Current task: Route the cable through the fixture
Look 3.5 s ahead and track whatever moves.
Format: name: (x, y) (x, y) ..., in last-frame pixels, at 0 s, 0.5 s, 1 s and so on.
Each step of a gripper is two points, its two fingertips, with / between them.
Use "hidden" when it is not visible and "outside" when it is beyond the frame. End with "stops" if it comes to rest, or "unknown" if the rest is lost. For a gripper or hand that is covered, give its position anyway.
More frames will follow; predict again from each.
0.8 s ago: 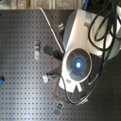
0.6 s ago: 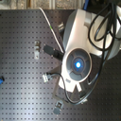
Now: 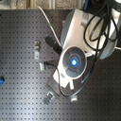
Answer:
white cable with colored tape: (70, 56) (70, 55) (69, 54) (69, 53) stops
robot's right gripper: (68, 61)/(69, 60) (68, 59)/(68, 58) (67, 55)/(68, 54) (66, 54)/(66, 54) (65, 54)/(66, 53) (65, 52)/(66, 52) stops

